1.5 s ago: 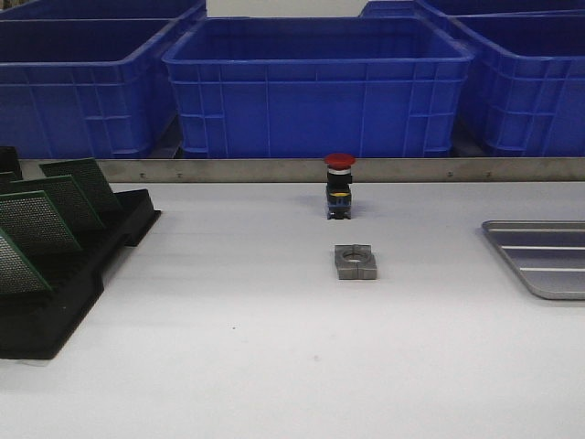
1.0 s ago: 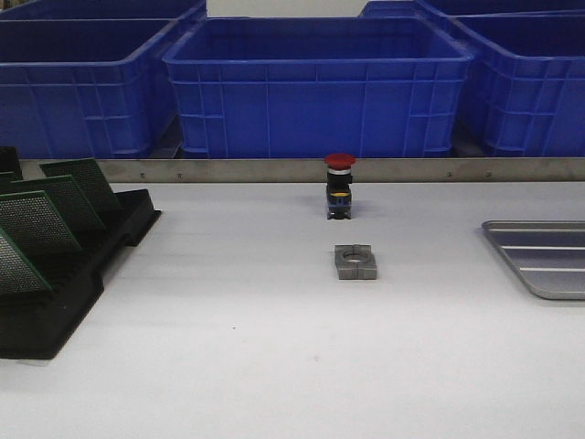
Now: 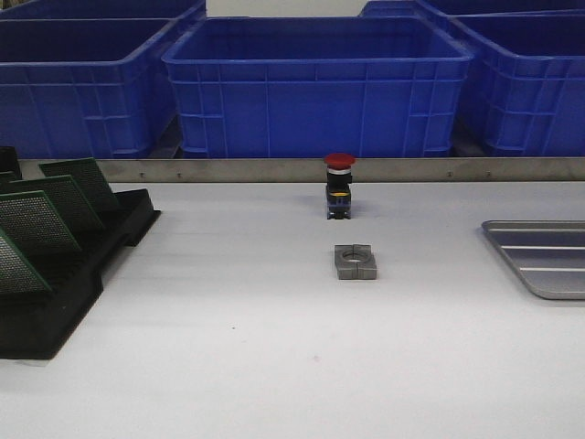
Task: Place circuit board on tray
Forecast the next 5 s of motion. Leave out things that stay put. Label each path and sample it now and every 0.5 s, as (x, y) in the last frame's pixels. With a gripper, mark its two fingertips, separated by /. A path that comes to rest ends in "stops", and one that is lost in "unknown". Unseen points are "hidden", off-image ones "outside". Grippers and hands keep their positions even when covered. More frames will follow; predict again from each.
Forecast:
green perforated circuit board: (7, 262) (7, 262) (7, 262) (7, 262) (7, 240) (6, 217) (5, 194) (43, 113) (91, 60) (152, 108) (223, 218)
left gripper: outside outside outside outside outside outside outside (48, 66)/(51, 60) (79, 30)/(83, 27) (155, 84)/(159, 78) (230, 199)/(234, 187)

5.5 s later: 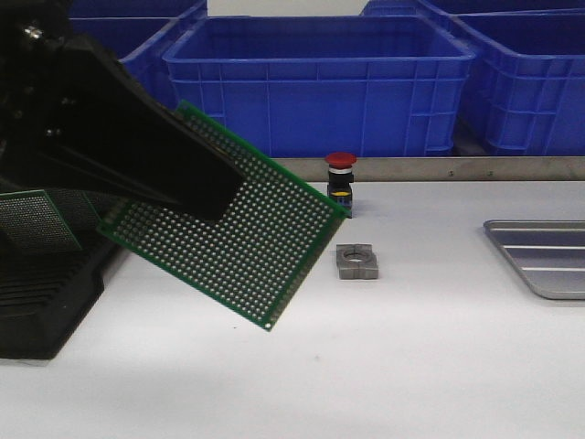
green perforated circuit board: (223, 218) (223, 218) (223, 218) (222, 219) (225, 219) (235, 219) (413, 183) (580, 157) (582, 217) (583, 265) (583, 265)
left gripper: (230, 199)/(234, 187) (230, 199)/(234, 187) (230, 199)/(234, 187) (230, 199)/(234, 187) (231, 203)/(235, 186) (233, 210)/(236, 183) (168, 117)/(172, 110) (169, 118)/(175, 111) (170, 116)/(175, 110) (164, 104)/(168, 98) (118, 65)/(116, 60)
right gripper: outside outside (441, 144)/(442, 95) (305, 248)/(313, 203) (254, 215)/(259, 195) (261, 213)/(265, 197) (423, 175)/(427, 167) outside outside outside outside

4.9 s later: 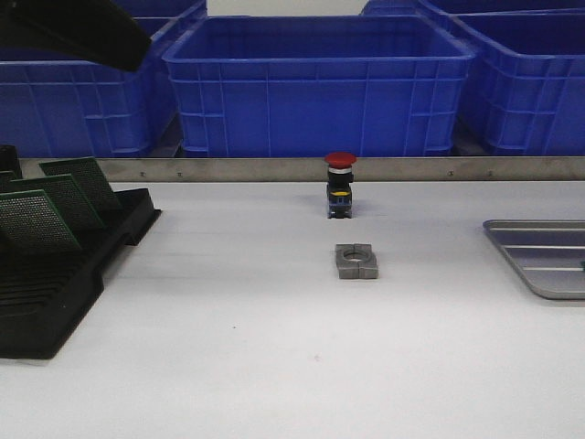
green perforated circuit board: (30, 222) (30, 222) (30, 222) (30, 222) (30, 222) (16, 157) (80, 138) (140, 164) (188, 186) (191, 193) (270, 187)
left gripper: (142, 57)/(144, 49) (22, 99)/(4, 102) (14, 218)/(53, 174) (43, 230)/(60, 192) (51, 210)/(57, 203) (27, 128)/(32, 123) (90, 86)/(95, 80) (145, 90)/(150, 83) (192, 110)/(197, 102) (192, 111)/(197, 103) (182, 90)/(188, 81)
right gripper: outside outside outside outside outside outside outside (412, 68)/(419, 59) (247, 130)/(258, 117) (226, 165)/(234, 154) (289, 176)/(294, 168)

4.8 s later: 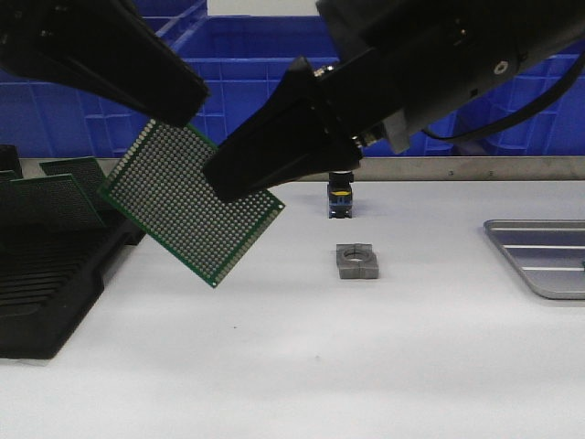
green perforated circuit board: (192, 198) (387, 172) (521, 184) (542, 225) (537, 230) (537, 245) (538, 256) stops
left gripper: (192, 112)/(197, 103) (168, 58)/(175, 48) (157, 20)/(165, 11) (163, 13)/(169, 5) (165, 14)/(170, 5) (164, 13)/(169, 5) (163, 12)/(168, 4) outside outside outside outside
right gripper: (214, 186)/(219, 177) (402, 162)/(406, 154) (530, 175)/(534, 169) (550, 216)/(554, 210) (540, 213)/(555, 214) (546, 181)/(571, 192) (569, 139)/(583, 146) outside outside outside outside

